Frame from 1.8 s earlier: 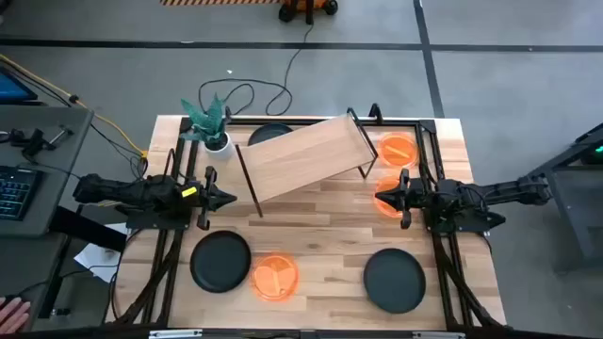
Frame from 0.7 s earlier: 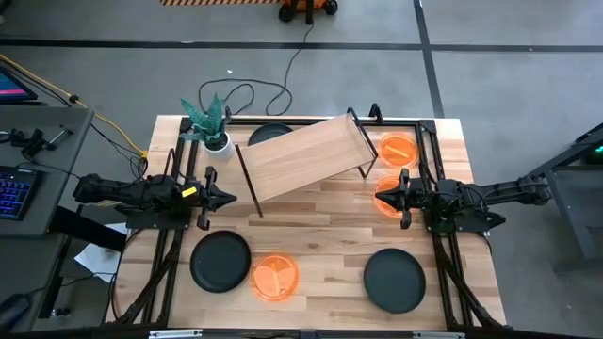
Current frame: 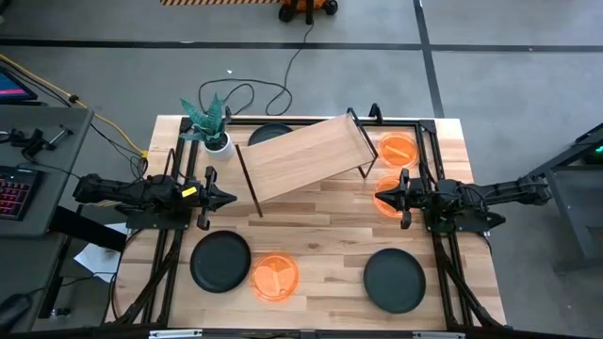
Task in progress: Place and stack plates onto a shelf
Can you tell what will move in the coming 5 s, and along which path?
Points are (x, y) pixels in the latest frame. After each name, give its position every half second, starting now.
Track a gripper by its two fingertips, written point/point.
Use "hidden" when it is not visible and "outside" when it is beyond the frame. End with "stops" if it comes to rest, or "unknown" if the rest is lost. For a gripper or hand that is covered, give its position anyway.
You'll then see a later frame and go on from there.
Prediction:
translucent orange plate: (398, 151) (398, 151) (398, 151) (398, 151) (398, 151) (398, 151) (397, 151) (397, 150) (396, 145) (395, 141) (391, 126)
robot's right gripper: (375, 196)/(375, 196) (375, 196)/(375, 196) (375, 196)/(375, 196) (398, 166)/(398, 166) (417, 114)/(417, 114) (408, 149)/(414, 153) (407, 165)/(413, 170) (406, 165)/(410, 170) (408, 165)/(410, 168) (412, 155)/(412, 155) (418, 138)/(418, 138)

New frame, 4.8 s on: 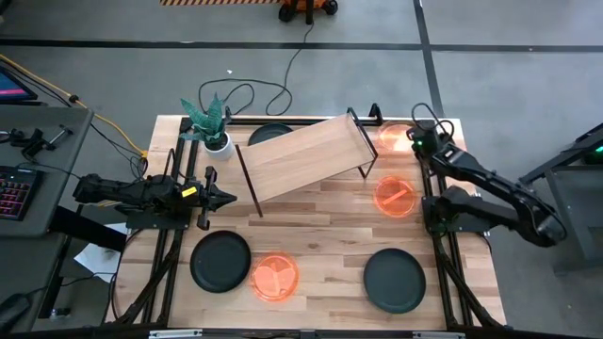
translucent orange plate: (395, 138) (385, 108) (364, 109) (340, 141) (335, 145) stops
robot's left gripper: (237, 199)/(237, 199) (237, 199)/(237, 199) (237, 199)/(237, 199) (237, 199)/(237, 199) (237, 199)/(237, 199) (237, 199)/(237, 199) (237, 199)/(237, 199) (236, 198)/(236, 198) (234, 185)/(234, 185) (234, 219)/(234, 219) (237, 232)/(237, 233)
robot's right gripper: (416, 144)/(416, 144) (421, 112)/(421, 112) (376, 106)/(376, 106) (362, 130)/(362, 130) (358, 132)/(358, 132) (355, 143)/(359, 141) (376, 206)/(379, 200) (388, 228)/(390, 226) (367, 204)/(368, 203) stops

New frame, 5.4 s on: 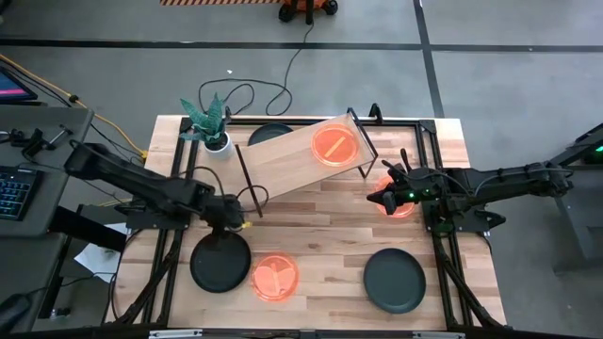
dark gray plate: (220, 261) (220, 261) (222, 266) (219, 277) (278, 196) (287, 167) (281, 158) stops
robot's left gripper: (235, 228)/(232, 238) (233, 231)/(231, 241) (231, 237)/(231, 238) (221, 250)/(221, 250) (273, 160)/(273, 160) (270, 141)/(270, 141) (264, 136)/(264, 137) (260, 131)/(263, 135) (264, 107)/(267, 113) (252, 123)/(252, 129) (251, 119)/(251, 126)
robot's right gripper: (367, 198)/(368, 198) (367, 195)/(368, 194) (368, 195)/(368, 194) (368, 195)/(368, 195) (368, 195)/(368, 195) (368, 193)/(368, 193) (368, 191)/(368, 191) (367, 191)/(367, 190) (366, 163)/(369, 161) (383, 208)/(391, 202) (379, 210)/(389, 206)

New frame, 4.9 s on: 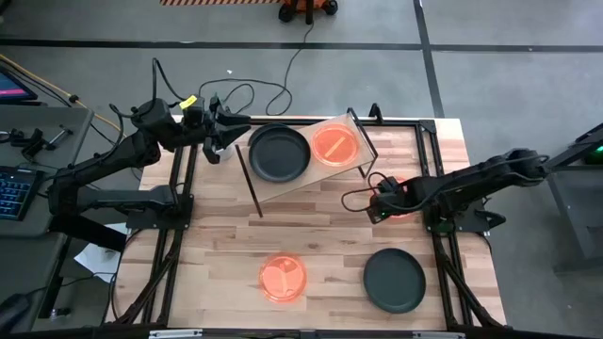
translucent orange plate: (395, 197) (395, 197) (400, 201) (379, 209) (349, 228) (331, 240) (331, 240) (331, 240) (331, 242) (333, 247) (336, 227)
robot's right gripper: (380, 209)/(389, 206) (377, 212)/(387, 208) (384, 209)/(385, 209) (375, 217)/(375, 217) (355, 201)/(355, 201) (358, 181)/(358, 181) (358, 227)/(361, 225) (350, 228)/(355, 226) (343, 232)/(349, 230) (347, 237)/(348, 237) (349, 207)/(349, 207)

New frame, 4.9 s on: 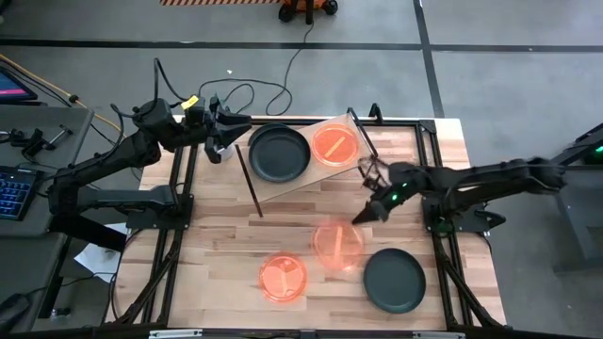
translucent orange plate: (338, 246) (327, 153) (339, 139) (337, 142) stops
robot's right gripper: (353, 222)/(353, 222) (351, 143)/(351, 143) (362, 132)/(362, 132) (359, 133)/(359, 133) (356, 133)/(361, 133) (356, 133)/(360, 130) (354, 156)/(355, 151) (365, 196)/(366, 191) (391, 250)/(395, 243) (392, 252)/(396, 245) (394, 254)/(396, 247)

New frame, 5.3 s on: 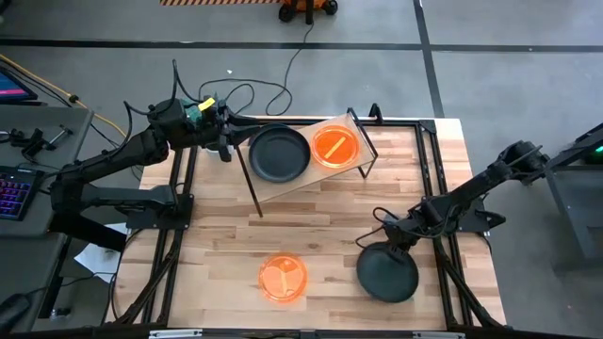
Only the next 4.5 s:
dark gray plate: (387, 272) (350, 259) (317, 199) (291, 138) (281, 144) (280, 149) stops
robot's left gripper: (259, 121)/(260, 127) (259, 121)/(260, 127) (256, 113)/(256, 119) (251, 107)/(251, 113) (252, 107)/(252, 114) (252, 107)/(252, 114) (252, 107)/(252, 113) (255, 113)/(256, 119) (258, 123)/(258, 130) (261, 136)/(260, 142)
robot's right gripper: (395, 250)/(396, 249) (366, 239)/(366, 239) (339, 179)/(339, 179) (314, 128)/(314, 128) (309, 132)/(309, 132) (305, 133)/(309, 132) (304, 139)/(311, 135) (342, 157)/(347, 149) (356, 156)/(357, 150) (356, 153)/(357, 146)

